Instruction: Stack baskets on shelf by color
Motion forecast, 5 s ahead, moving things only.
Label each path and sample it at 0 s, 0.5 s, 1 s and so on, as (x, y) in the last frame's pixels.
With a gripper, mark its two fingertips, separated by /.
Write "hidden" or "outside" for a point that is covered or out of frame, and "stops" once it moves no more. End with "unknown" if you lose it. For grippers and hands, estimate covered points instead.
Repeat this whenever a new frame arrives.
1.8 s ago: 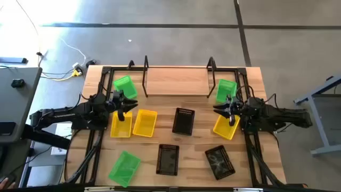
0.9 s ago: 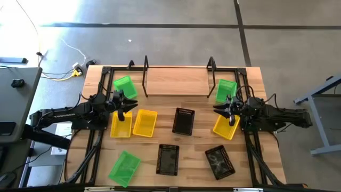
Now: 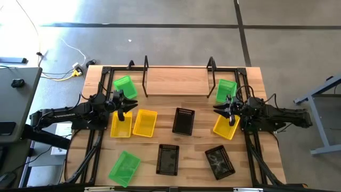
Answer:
robot's right gripper: (214, 110)/(213, 107) (214, 110)/(213, 107) (214, 110)/(213, 107) (214, 110)/(213, 107) (217, 100)/(216, 98) (222, 89)/(222, 87) (207, 91)/(208, 89) (192, 110)/(193, 106) (186, 125)/(187, 121) (184, 131)/(184, 127) (183, 134)/(184, 131)

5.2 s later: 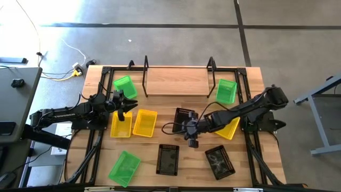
black plastic basket: (184, 122) (184, 122) (183, 121) (183, 120) (183, 120) (188, 105) (193, 90) (196, 80) stops
robot's right gripper: (183, 134)/(183, 131) (184, 137)/(184, 134) (184, 135)/(184, 132) (185, 134)/(185, 134) (185, 131)/(185, 131) (189, 116)/(189, 116) (197, 99)/(197, 99) (202, 91)/(202, 91) stops

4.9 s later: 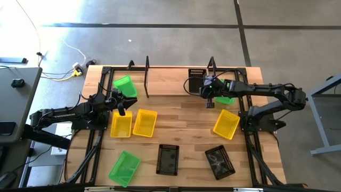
robot's left gripper: (137, 99)/(138, 101) (137, 99)/(138, 101) (137, 99)/(138, 101) (137, 99)/(138, 101) (137, 99)/(138, 101) (137, 97)/(137, 99) (139, 93)/(140, 96) (147, 96)/(147, 99) (149, 94)/(150, 97) (148, 91)/(150, 94) (148, 88)/(149, 90)
robot's right gripper: (201, 92)/(201, 92) (202, 93)/(202, 93) (203, 92)/(203, 90) (203, 91)/(204, 89) (202, 89)/(202, 87) (200, 84)/(200, 82) (194, 75)/(195, 72) stops

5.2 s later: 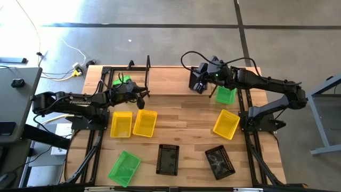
yellow plastic basket: (145, 123) (145, 123) (145, 123) (145, 123) (145, 123) (150, 116) (156, 108) (163, 99) (162, 82) (160, 78) (160, 80)
robot's left gripper: (148, 89)/(150, 92) (147, 98)/(148, 101) (143, 117)/(142, 120) (141, 132)/(140, 136) (142, 133)/(141, 136) (141, 134)/(141, 135) (152, 133)/(152, 133) (162, 113)/(162, 113) (160, 92)/(160, 92) stops
robot's right gripper: (193, 73)/(195, 70) (191, 78)/(193, 76) (190, 86)/(192, 84) (190, 92)/(191, 90) (191, 94)/(192, 91) (191, 94)/(192, 92) (191, 94)/(192, 91) (192, 92)/(193, 90) (193, 90)/(194, 87) (193, 89)/(194, 87) (194, 87)/(195, 84)

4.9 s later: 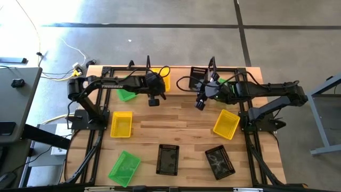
robot's left gripper: (159, 90)/(159, 90) (157, 91)/(157, 91) (156, 88)/(156, 90) (158, 87)/(159, 92) (160, 80)/(160, 86) (159, 86)/(159, 93) (154, 86)/(155, 93) stops
robot's right gripper: (193, 87)/(195, 85) (195, 85)/(196, 82) (195, 85)/(197, 82) (195, 85)/(197, 82) (198, 85)/(199, 83) (216, 80)/(218, 78) (224, 87)/(226, 86) (224, 99)/(226, 97) (224, 105)/(224, 102) stops

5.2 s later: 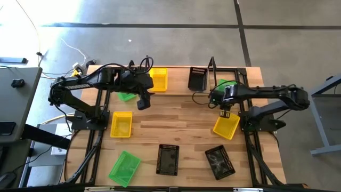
green plastic basket: (226, 91) (226, 92) (227, 92) (230, 88) (234, 79) (229, 61) (215, 45) (192, 53) (181, 68) (179, 72) (178, 76)
robot's left gripper: (153, 86)/(155, 93) (153, 85)/(154, 92) (153, 85)/(154, 92) (153, 85)/(154, 92) (153, 85)/(154, 92) (151, 83)/(154, 89) (149, 77)/(153, 83) stops
robot's right gripper: (223, 105)/(224, 101) (224, 105)/(225, 101) (225, 104)/(225, 104) (225, 101)/(225, 101) (230, 91)/(230, 91) (227, 74)/(227, 74) (211, 59)/(211, 59) (191, 69)/(191, 69) (182, 83)/(182, 83) (184, 87)/(184, 87) (180, 89)/(180, 89)

